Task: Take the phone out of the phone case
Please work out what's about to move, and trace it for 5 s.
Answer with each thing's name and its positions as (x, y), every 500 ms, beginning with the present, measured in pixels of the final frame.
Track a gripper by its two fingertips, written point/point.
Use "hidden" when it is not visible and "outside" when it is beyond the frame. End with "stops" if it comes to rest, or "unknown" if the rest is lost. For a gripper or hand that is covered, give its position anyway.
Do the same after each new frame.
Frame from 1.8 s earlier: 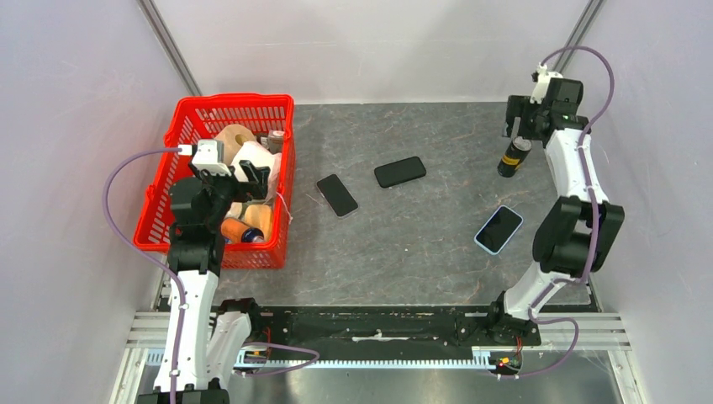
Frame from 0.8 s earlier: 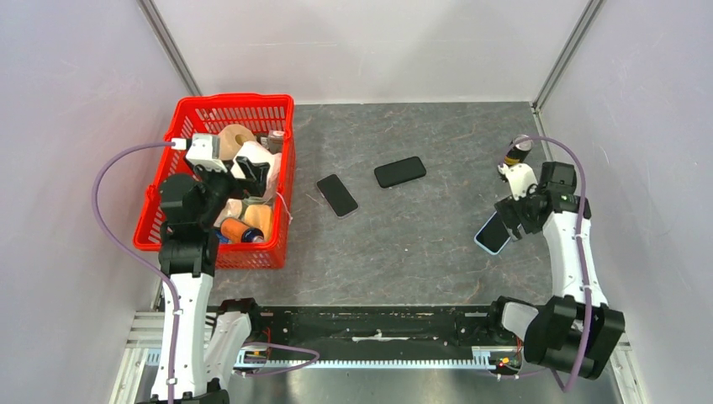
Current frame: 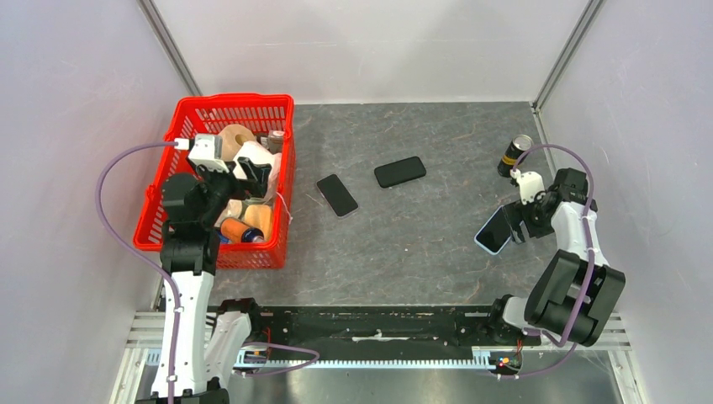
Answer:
black smartphone: (498, 229) (495, 229) (471, 226) (449, 243) (449, 247) (449, 250) (448, 247) (448, 242) (449, 236) stops
light blue phone case: (498, 229) (495, 229) (471, 226) (449, 243) (449, 247) (449, 250) (448, 247) (448, 242) (449, 236) stops
robot's right gripper: (513, 239)/(540, 228) (513, 243)/(539, 232) (495, 229)/(516, 214) (453, 226)/(471, 208) (464, 248)/(477, 224) (460, 271)/(470, 243) (450, 272)/(457, 243) (432, 250)/(441, 222) (439, 239)/(451, 215) (445, 247)/(456, 224) (450, 248)/(457, 224)

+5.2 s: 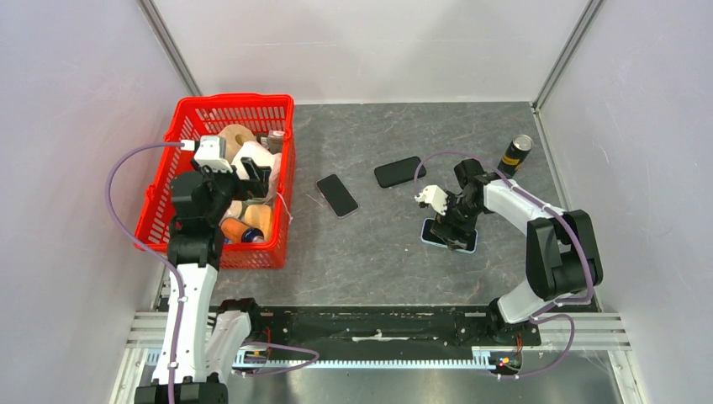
black smartphone: (449, 235) (449, 235) (450, 234) (449, 233) (441, 227) (423, 204) (409, 194) (405, 190) (389, 177) (378, 176) (377, 185)
light blue phone case: (449, 235) (449, 235) (450, 234) (449, 233) (441, 227) (423, 204) (409, 194) (405, 190) (389, 177) (378, 176) (377, 185)
robot's left gripper: (236, 166)/(268, 167) (236, 166)/(268, 167) (237, 166)/(268, 167) (240, 136)/(272, 142) (300, 132)/(328, 143) (356, 157)/(376, 161) (387, 178)/(401, 178) (402, 183)/(403, 183) (386, 178)/(386, 178) (352, 184)/(352, 185) (355, 188)/(355, 190)
robot's right gripper: (451, 248)/(457, 224) (450, 250)/(456, 226) (450, 247)/(455, 225) (448, 245)/(454, 227) (441, 240)/(449, 222) (417, 209)/(426, 187) (409, 202)/(419, 179) (408, 201)/(420, 178) (419, 201)/(437, 171) (412, 199)/(428, 170) (393, 210)/(396, 190)

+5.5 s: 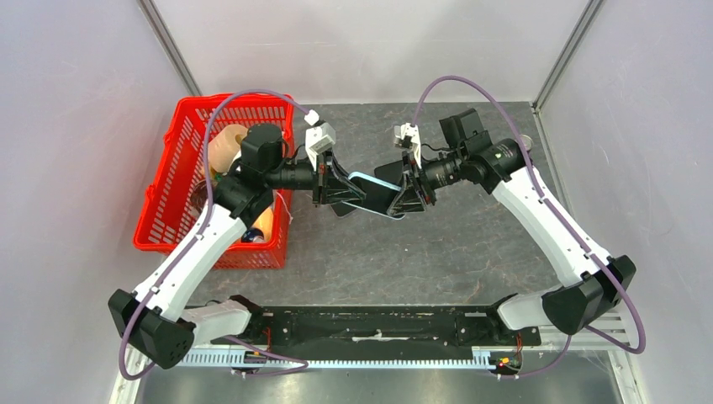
black smartphone: (375, 195) (383, 198) (386, 201) (393, 207) (402, 213) (406, 212) (401, 206) (396, 200) (391, 202) (388, 205) (387, 207)
light blue phone case: (375, 195) (383, 198) (386, 201) (393, 207) (402, 213) (406, 212) (401, 206) (396, 199) (391, 202) (388, 205) (387, 207)
robot's left gripper: (365, 191)/(365, 192) (362, 179)/(367, 198) (371, 173)/(375, 183) (380, 188)/(380, 188) (388, 194)/(388, 194) (392, 197)/(392, 197) (393, 194)/(393, 194) (367, 171)/(371, 182) (348, 200)/(350, 224) (360, 205)/(361, 223) (365, 211)/(365, 219)
robot's right gripper: (388, 211)/(388, 203) (392, 213)/(392, 211) (399, 212)/(399, 210) (405, 219)/(406, 216) (415, 220)/(415, 218) (420, 224)/(420, 222) (419, 223)/(420, 220) (409, 213)/(409, 210) (404, 216)/(404, 214) stops

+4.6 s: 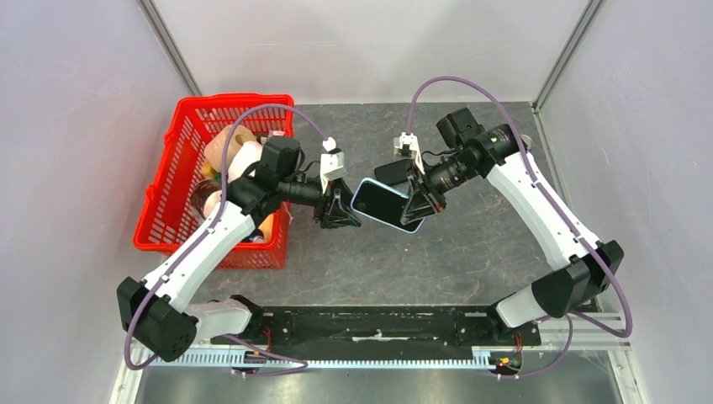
black smartphone: (388, 205) (387, 207) (388, 212) (392, 221) (393, 221) (386, 231) (383, 229) (386, 222) (386, 214) stops
light blue phone case: (388, 205) (387, 207) (388, 212) (392, 221) (393, 221) (387, 229) (384, 228) (387, 221) (387, 214) stops
robot's left gripper: (361, 206)/(362, 223) (365, 216)/(365, 218) (364, 223)/(363, 226) (366, 232)/(365, 234) (366, 231)/(365, 234) (362, 232)/(361, 235) (361, 230)/(359, 232) (338, 199)/(331, 231) (341, 191)/(344, 211) (347, 198)/(349, 206) (353, 203)/(355, 210)
robot's right gripper: (401, 219)/(401, 217) (400, 218)/(400, 217) (400, 222)/(399, 220) (404, 233)/(404, 231) (407, 233)/(407, 231) (401, 241)/(401, 239) (399, 245)/(399, 243) (401, 235)/(401, 233) (402, 229)/(401, 227) stops

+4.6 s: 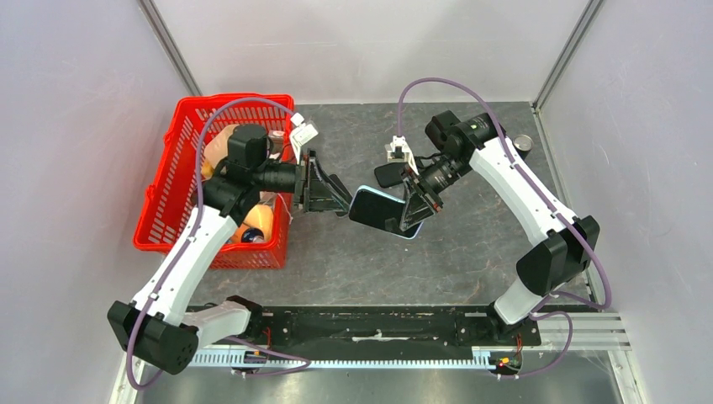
robot's left gripper: (348, 199)/(349, 206) (353, 204)/(355, 210) (357, 205)/(359, 212) (359, 204)/(361, 211) (363, 206)/(365, 212) (368, 209)/(371, 216) (379, 215)/(380, 225) (383, 224)/(383, 225) (375, 220)/(375, 222) stops
robot's right gripper: (400, 226)/(399, 224) (400, 227)/(400, 225) (403, 228)/(402, 226) (404, 227)/(404, 226) (406, 227)/(406, 226) (411, 228)/(411, 227) (409, 227)/(408, 225) (406, 228)/(406, 226) (401, 228)/(400, 215) (388, 198)/(393, 184) (376, 197)/(381, 184)

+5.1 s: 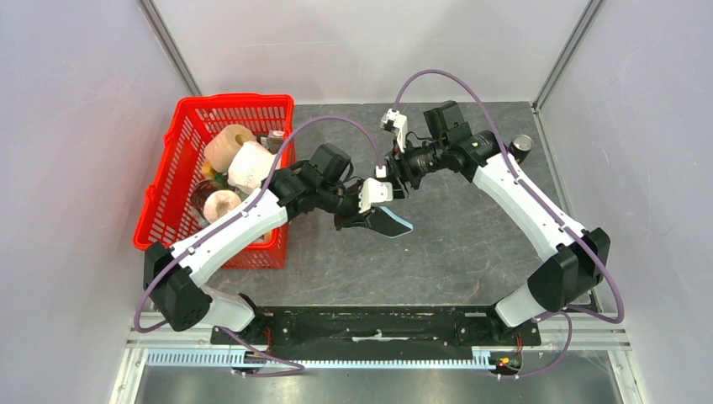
light blue phone case: (381, 219) (381, 219) (382, 219) (388, 215) (405, 206) (438, 192) (451, 198) (465, 202) stops
robot's left gripper: (370, 223)/(370, 224) (371, 223)/(371, 224) (372, 224)/(372, 225) (374, 221)/(374, 223) (366, 224)/(366, 225) (358, 229)/(358, 231) (359, 228)/(359, 230) (358, 230)/(359, 232) (358, 228)/(358, 229) (370, 230)/(370, 231) (381, 229)/(381, 230)
robot's right gripper: (375, 198)/(381, 185) (375, 202)/(380, 190) (374, 205)/(377, 196) (374, 198)/(374, 198) (407, 177)/(407, 177) (445, 169)/(445, 169) (457, 179)/(457, 179) (470, 182)/(476, 183) (462, 174)/(480, 172) (424, 212)/(431, 189) (400, 237)/(401, 216)

